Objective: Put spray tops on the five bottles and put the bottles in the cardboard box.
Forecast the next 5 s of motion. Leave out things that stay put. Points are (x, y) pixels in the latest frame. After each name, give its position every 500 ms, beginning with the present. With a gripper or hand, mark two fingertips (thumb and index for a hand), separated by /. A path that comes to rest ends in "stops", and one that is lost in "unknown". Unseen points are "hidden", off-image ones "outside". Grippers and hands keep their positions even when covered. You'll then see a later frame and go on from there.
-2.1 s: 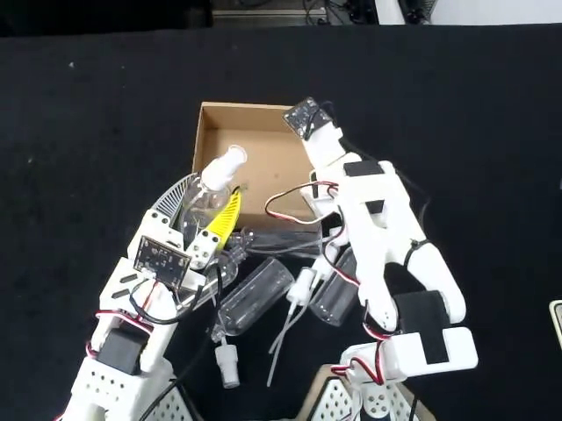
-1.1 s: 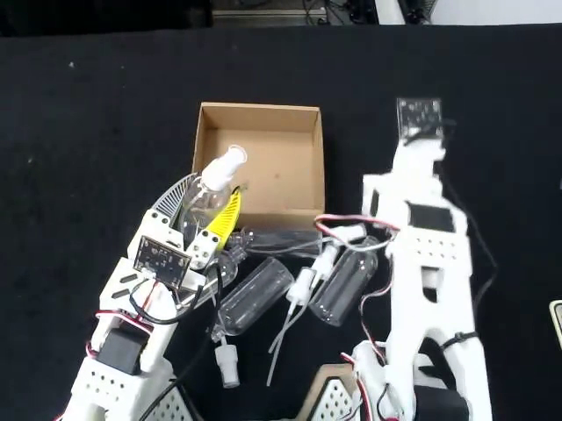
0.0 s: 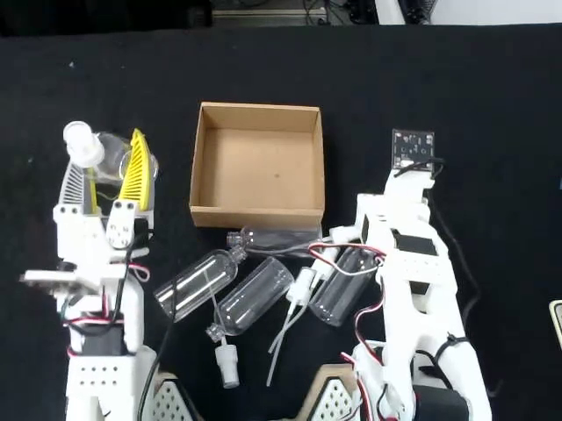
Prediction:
clear bottle with white spray top: (108, 155) (123, 111) (191, 95) (195, 98) (188, 124) (183, 148) (178, 156) (127, 144) (77, 169) (30, 205) (2, 230)
cardboard box: (258, 165) (258, 165) (258, 165) (257, 165) (252, 165) (246, 165) (239, 168) stops
left gripper: (81, 140)/(137, 129) (105, 105)/(153, 97) (176, 93)/(220, 90) (184, 97)/(226, 94) (178, 123)/(218, 121) (174, 146)/(213, 143) (168, 157)/(207, 152) (113, 141)/(157, 130) (66, 168)/(101, 151) (25, 208)/(45, 186) (0, 235)/(9, 209)

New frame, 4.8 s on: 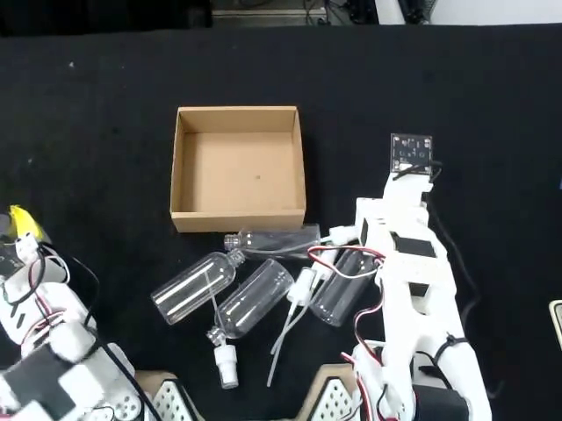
clear bottle with white spray top: (2, 226) (1, 236) (3, 239) (4, 240) (3, 241) (3, 241) (3, 242) (23, 202) (90, 133) (157, 100) (185, 106)
left gripper: (0, 232)/(12, 206) (0, 240)/(5, 214) (0, 243)/(15, 212) (0, 243)/(25, 207) (0, 243)/(20, 209) (0, 243)/(13, 213) (0, 244)/(5, 218) (7, 200)/(36, 178) (67, 125)/(114, 113) (139, 91)/(182, 86) (169, 95)/(209, 94)
human hand: outside outside outside outside outside outside outside outside outside (172, 413)/(179, 419) (185, 408)/(193, 419)

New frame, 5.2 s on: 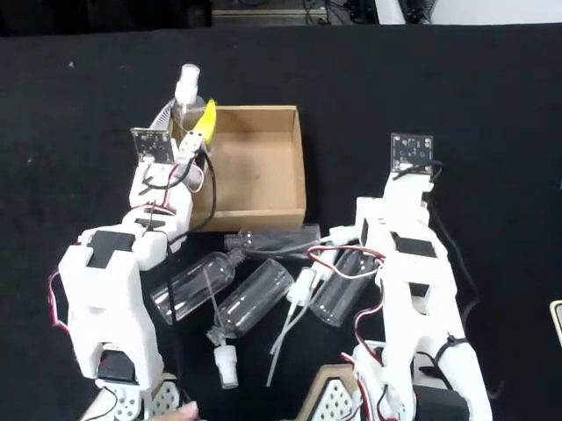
clear bottle with white spray top: (190, 112) (199, 113) stops
clear plastic bottle: (197, 287) (197, 287) (197, 287) (197, 287) (197, 287) (197, 287) (195, 289) (190, 294) (152, 279) (77, 286) (43, 304)
left gripper: (174, 99)/(212, 100) (182, 102)/(227, 104) (181, 97)/(239, 103) (168, 82)/(233, 89) (148, 139)/(215, 149) (165, 263)/(209, 288) (173, 286)/(202, 320) (170, 290)/(189, 321) (126, 284)/(143, 313) (53, 289)/(78, 313) (24, 298)/(56, 318)

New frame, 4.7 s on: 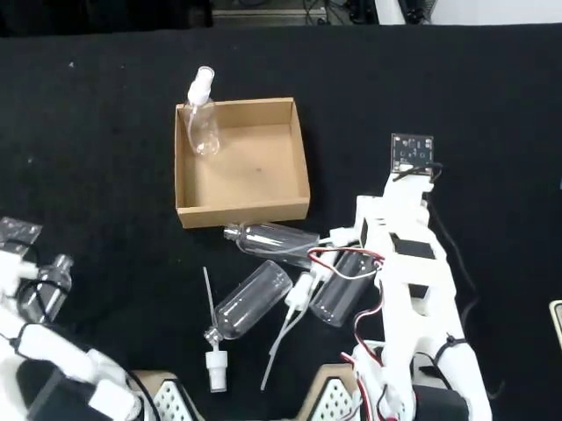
clear plastic bottle: (42, 298) (44, 308) (47, 318) (48, 322) (48, 322) (47, 322) (57, 280) (72, 241) (84, 221) stops
clear plastic bottle: (345, 283) (345, 283) (345, 283) (345, 283) (345, 283) (345, 283) (345, 283) (345, 283) (345, 283) (347, 288) (353, 294)
left gripper: (22, 296)/(53, 316) (26, 300)/(58, 319) (30, 305)/(63, 322) (32, 305)/(79, 321) (32, 305)/(85, 322) (32, 305)/(75, 321) (38, 265)/(77, 267) (51, 231)/(90, 222) (65, 219)/(104, 205) stops
right gripper: (399, 257)/(419, 257) (399, 257)/(419, 257) (399, 257)/(419, 257) (399, 257)/(419, 257) (399, 257)/(419, 257) (399, 257)/(419, 257) (401, 256)/(421, 256) (389, 256)/(411, 248) (367, 256)/(390, 235) (353, 259)/(367, 228) (353, 263)/(361, 239)

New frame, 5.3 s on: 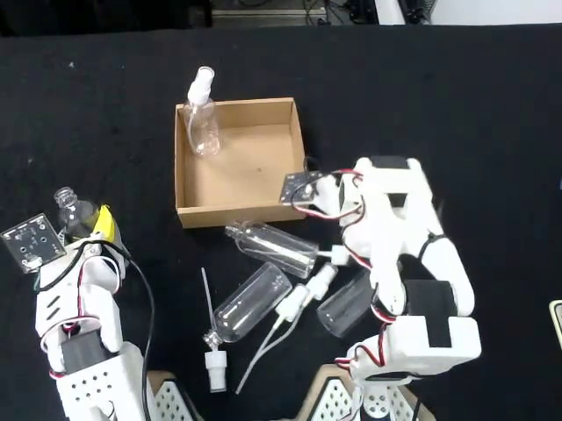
clear plastic bottle: (84, 224) (84, 224) (84, 224) (84, 224) (84, 224) (84, 224) (84, 224) (84, 224) (84, 224) (84, 224) (98, 211)
white spray top with tube: (321, 253) (397, 221) (443, 202) hidden hidden (492, 250) (489, 249) (485, 247) (482, 244) (485, 233) (400, 179)
left gripper: (65, 224)/(104, 205) (65, 224)/(104, 205) (65, 224)/(104, 205) (65, 224)/(104, 205) (65, 224)/(104, 205) (65, 224)/(104, 205) (65, 224)/(104, 205) (65, 224)/(104, 205) (65, 224)/(104, 205) (65, 224)/(104, 205) (74, 207)/(115, 189)
right gripper: (353, 266)/(357, 246) (425, 243)/(434, 223) (470, 230)/(483, 213) (475, 232)/(491, 222) (477, 244)/(488, 230) (472, 252)/(480, 233) (467, 250)/(476, 232) (463, 247)/(474, 229) (461, 244)/(473, 227) (468, 215)/(489, 207) (381, 161)/(419, 155)

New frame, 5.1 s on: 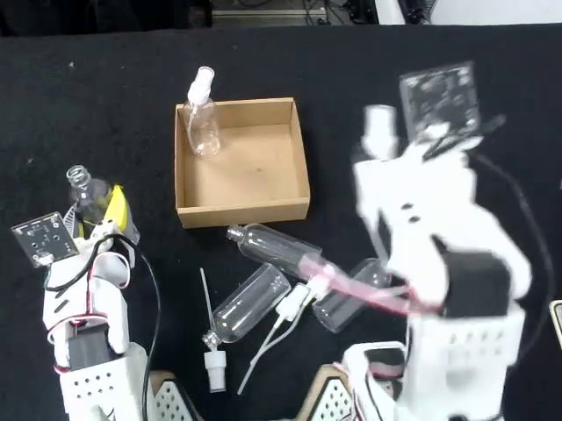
clear plastic bottle: (102, 208) (129, 198) (127, 186) (148, 185) (168, 183) (181, 185) (195, 187) stops
white spray top with tube: (378, 167) (249, 114) (243, 90) (243, 90) (243, 90) (232, 80) (220, 69) (208, 75) (197, 89) (192, 123) (181, 158)
left gripper: (76, 203)/(118, 185) (104, 192)/(148, 179) (99, 179)/(146, 165) (122, 175)/(169, 167) (144, 172)/(193, 168) (158, 173)/(208, 172) (172, 174)/(222, 175) stops
right gripper: (358, 149)/(400, 143) (224, 92)/(264, 81) (219, 66)/(264, 52) (219, 66)/(264, 52) (219, 66)/(264, 52) (212, 56)/(257, 46) (205, 46)/(250, 41) (192, 54)/(236, 48) (179, 71)/(221, 62) (178, 104)/(213, 90) (184, 118)/(213, 99)

